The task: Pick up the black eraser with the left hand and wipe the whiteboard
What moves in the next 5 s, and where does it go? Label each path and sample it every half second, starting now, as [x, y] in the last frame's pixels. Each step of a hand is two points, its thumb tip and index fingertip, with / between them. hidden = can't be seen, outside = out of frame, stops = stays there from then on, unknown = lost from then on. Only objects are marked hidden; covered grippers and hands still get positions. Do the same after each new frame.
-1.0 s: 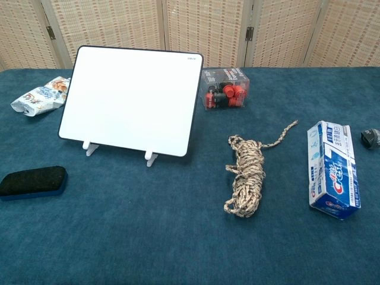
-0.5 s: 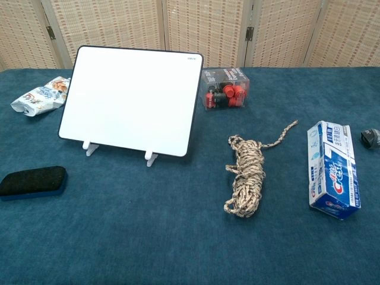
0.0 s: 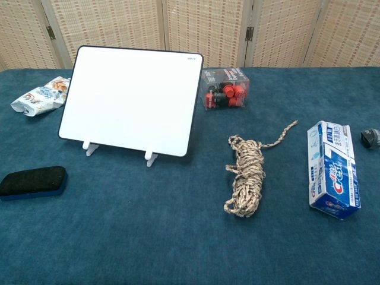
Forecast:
black eraser with blue base: [33, 182] [33, 182] [33, 182] [33, 182] [33, 182] [33, 179] [46, 159] [72, 125] [112, 93] [121, 85] [125, 86]
left robot hand: outside outside [15, 204]/[30, 158] [22, 198]/[33, 160] [25, 199]/[33, 169] [27, 193]/[30, 168] [38, 174]/[41, 146] [63, 139]/[67, 109] [104, 106]/[109, 76] [114, 97]/[118, 72] [115, 100]/[120, 68]

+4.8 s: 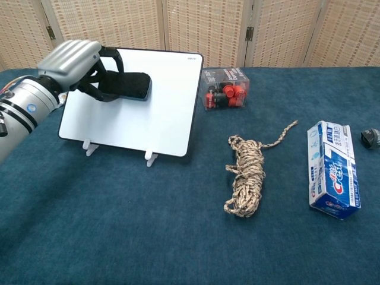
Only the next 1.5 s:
left robot hand: [118, 96]/[122, 72] [108, 107]/[117, 59] [100, 115]/[113, 49] outside

